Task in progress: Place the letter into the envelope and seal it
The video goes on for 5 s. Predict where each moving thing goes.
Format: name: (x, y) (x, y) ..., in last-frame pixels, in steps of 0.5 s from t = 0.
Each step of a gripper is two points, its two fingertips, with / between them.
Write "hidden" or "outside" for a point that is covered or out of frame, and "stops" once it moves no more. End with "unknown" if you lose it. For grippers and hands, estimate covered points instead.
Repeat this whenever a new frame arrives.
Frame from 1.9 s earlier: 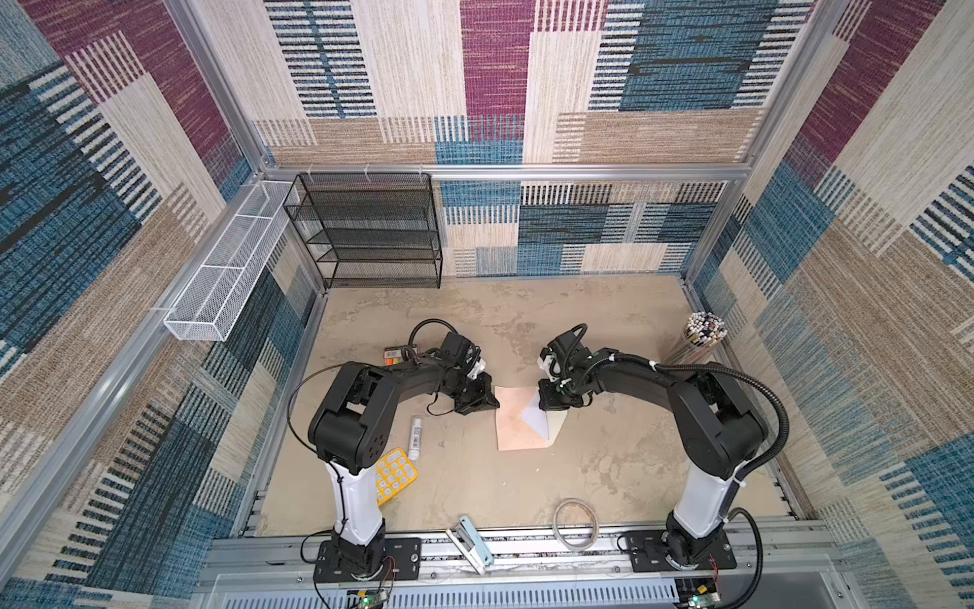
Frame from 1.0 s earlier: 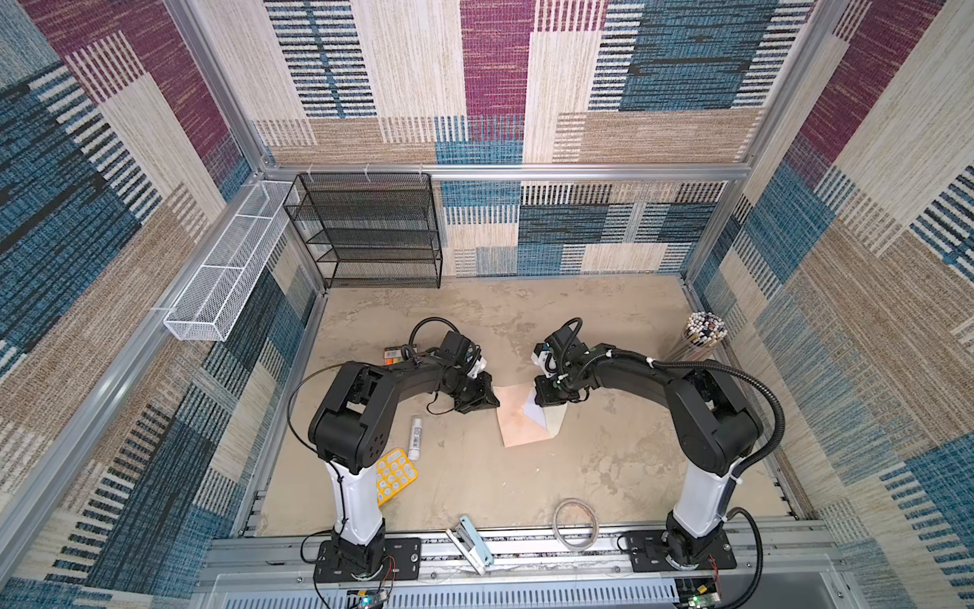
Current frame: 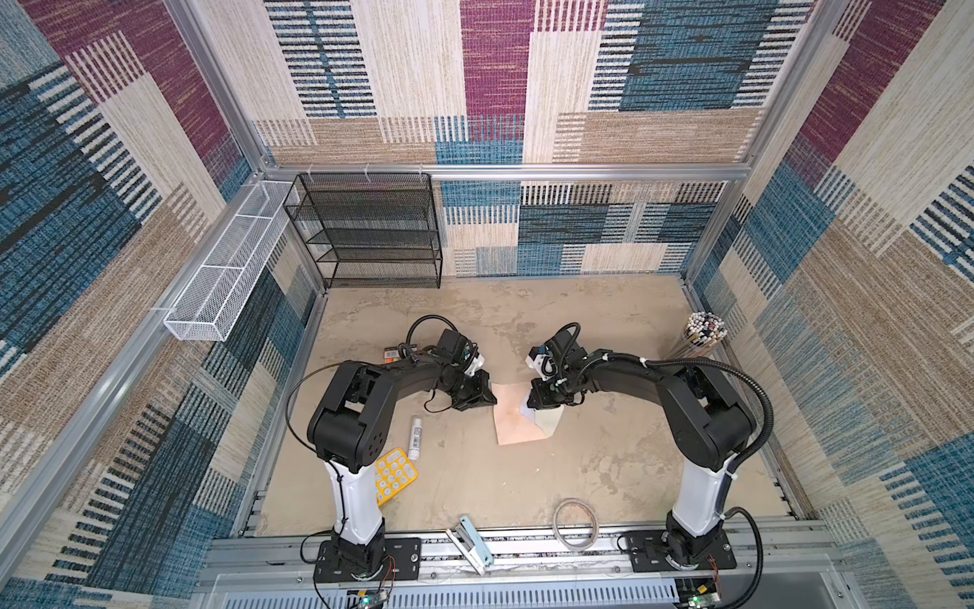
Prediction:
robot's left gripper: (497, 403)/(497, 403) (497, 402)/(497, 402) (497, 402)/(497, 402) (495, 399)/(500, 397) (482, 389)/(498, 383) (438, 403)/(458, 396) (402, 444)/(424, 433) (399, 450)/(421, 439) (412, 431)/(435, 422) (410, 442)/(431, 435) (420, 443)/(433, 439)
robot's right gripper: (528, 405)/(529, 405) (526, 405)/(527, 405) (522, 405)/(527, 405) (523, 394)/(536, 392) (537, 381)/(552, 380) (541, 387)/(556, 386) (525, 396)/(539, 392) (520, 403)/(533, 399) (533, 398)/(548, 394) stops

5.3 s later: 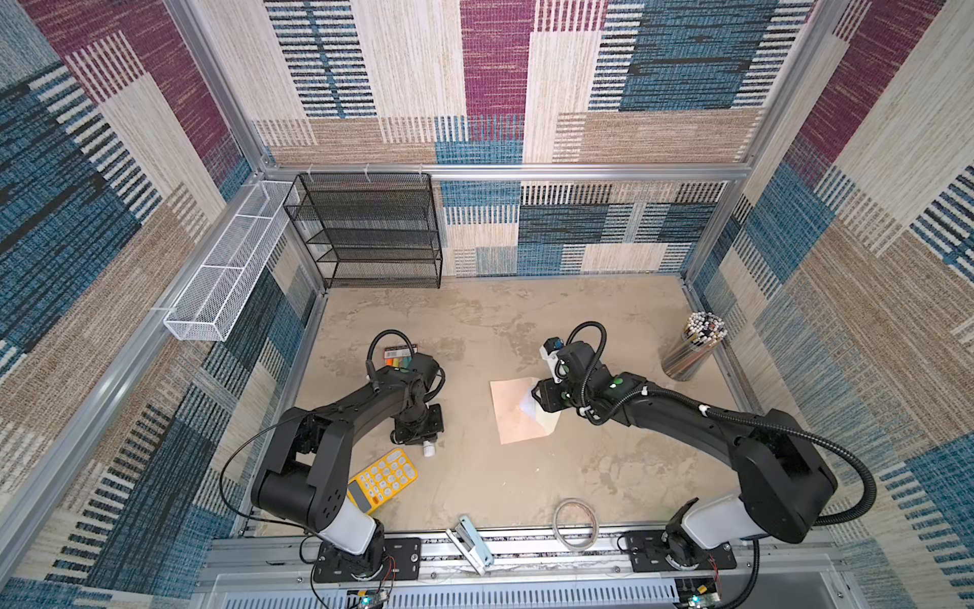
white glue stick: (428, 437) (462, 392) (497, 347) (528, 336) (525, 342) (531, 361) (532, 360) (531, 358) (533, 359) (537, 366) (529, 384)
robot's left gripper: (426, 442)/(434, 440) (450, 387)/(459, 386) (495, 350)/(502, 351) (529, 342)/(535, 343) (525, 347)/(532, 348) (536, 360)/(543, 363) (533, 361)/(540, 365) (531, 361)/(538, 365) (533, 360)/(540, 365) (537, 362)/(545, 367) (521, 392)/(528, 397)
robot's right gripper: (533, 394)/(547, 390) (525, 376)/(539, 371) (522, 387)/(532, 373) (520, 379)/(529, 365) (540, 353)/(553, 339) (531, 333)/(544, 327) (531, 333)/(539, 330) (530, 335)/(536, 332) (533, 333)/(538, 331) (543, 333)/(549, 332) (555, 297)/(561, 296)

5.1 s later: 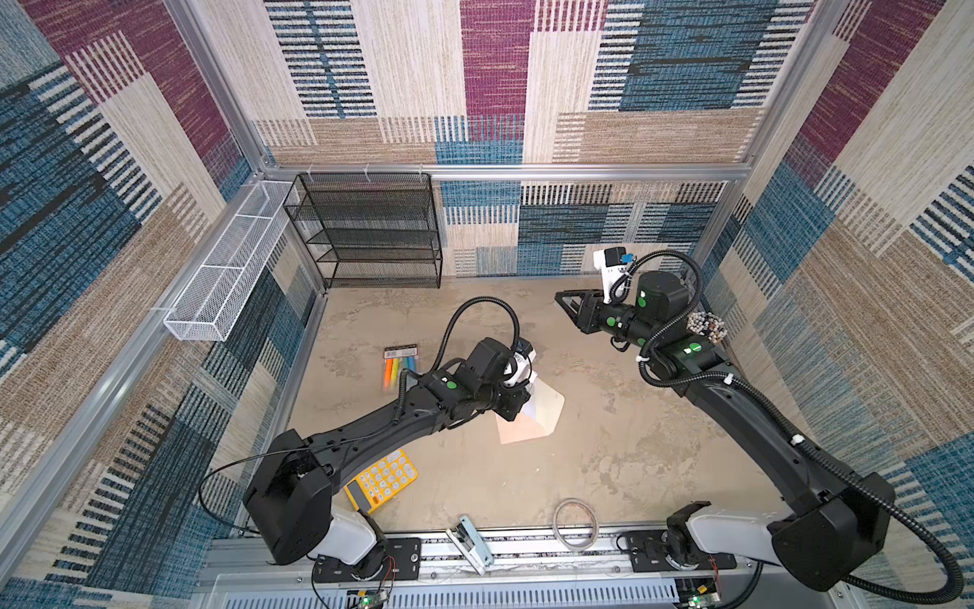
white glue stick: (528, 387) (523, 374) (519, 365) (520, 365) (520, 365) (518, 365) (517, 364) (519, 357) (531, 334) (546, 322) (554, 324)
robot's left gripper: (521, 392)/(528, 397) (520, 375)/(528, 380) (517, 369)/(525, 375) (519, 369)/(527, 375) (519, 369)/(526, 375) (517, 370)/(525, 375) (516, 368)/(524, 374) (516, 363)/(524, 369) (530, 331)/(538, 335) (547, 321)/(554, 324) (555, 329)/(562, 332)
robot's right gripper: (557, 296)/(563, 295) (585, 345)/(594, 345) (586, 364)/(594, 364) (583, 365)/(591, 366) (582, 366)/(590, 368) (579, 362)/(594, 364) (578, 360)/(594, 362) (577, 342)/(594, 344) (577, 356)/(592, 346) (564, 375)/(577, 360) (554, 354)/(567, 338)

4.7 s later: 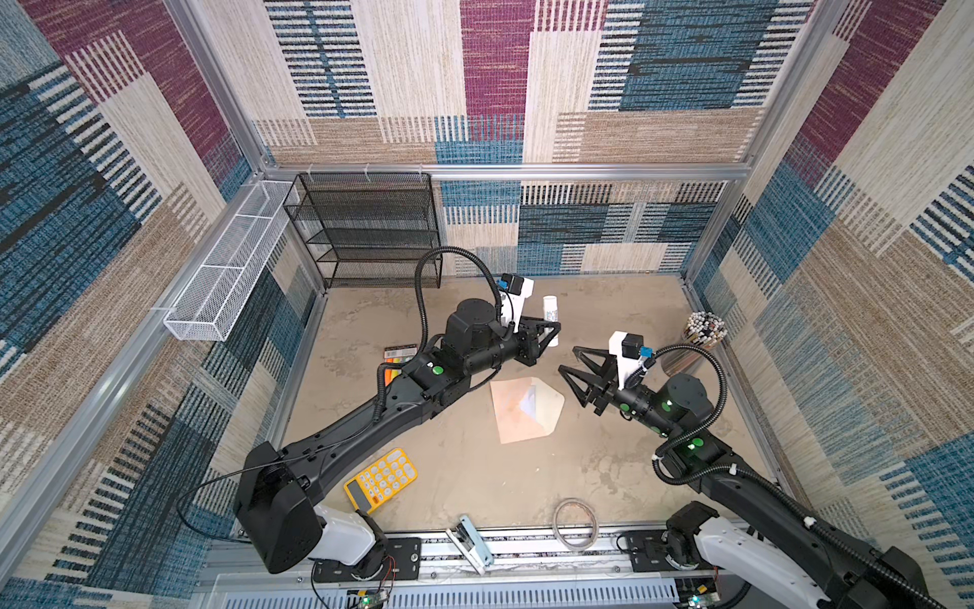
robot's right gripper: (560, 367)/(574, 350) (550, 349)/(560, 336) (551, 343)/(554, 339) (553, 351)/(556, 346) (554, 353)/(558, 348) (550, 363)/(557, 351) (546, 372)/(550, 357) (543, 366)/(545, 358) (543, 365)/(545, 359) (538, 358)/(544, 353) (535, 357)/(544, 353)

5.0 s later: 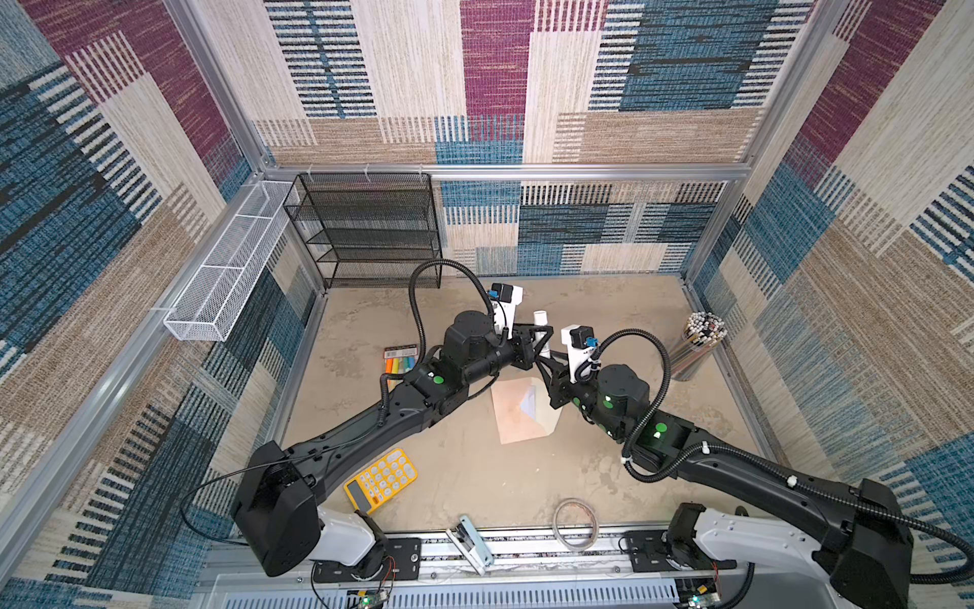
white glue stick: (542, 333) (519, 320) (530, 340) (533, 341) (523, 332) (528, 333) (528, 332) (530, 332) (530, 348) (526, 355) (518, 345)
robot's left gripper: (542, 328)/(550, 330) (523, 314)/(529, 316) (536, 334)/(539, 337) (539, 336)/(542, 339) (524, 324)/(530, 326) (529, 325)/(537, 328) (529, 326)/(537, 328) (532, 325)/(540, 328) (536, 340)/(541, 344) (537, 363)/(539, 368) (512, 330)/(519, 333)
robot's right gripper: (535, 357)/(544, 353) (532, 376)/(553, 354) (533, 376)/(540, 355) (529, 372)/(532, 358) (530, 361)/(543, 340) (520, 352)/(533, 339) (519, 354)/(531, 342) (524, 352)/(529, 347) (524, 368)/(529, 361) (521, 391)/(523, 371) (512, 381)/(528, 360)

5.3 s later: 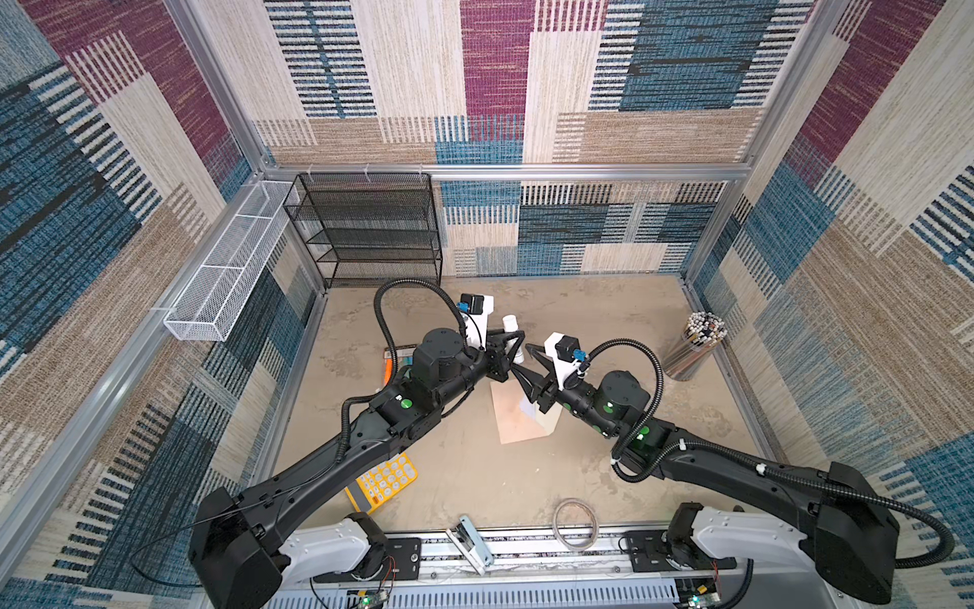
white glue stick: (513, 340) (516, 339) (519, 338) (523, 349) (527, 366) (509, 343) (504, 336) (505, 336) (507, 335) (524, 352) (531, 375)
robot's left gripper: (514, 331)/(522, 333) (516, 329)/(524, 331) (518, 328)/(526, 330) (531, 342)/(536, 346) (535, 363)/(537, 368) (508, 333)/(515, 335) (503, 328)/(512, 329) (503, 328)/(512, 329) (509, 328)/(517, 330) (530, 346)/(535, 352) (530, 356)/(534, 361)
robot's right gripper: (511, 363)/(527, 347) (511, 358)/(523, 347) (514, 356)/(522, 349) (520, 370)/(526, 364) (522, 394)/(523, 386) (511, 382)/(528, 357) (501, 358)/(518, 341) (502, 354)/(511, 345) (505, 355)/(513, 348) (520, 376)/(523, 368) (521, 397)/(524, 371)

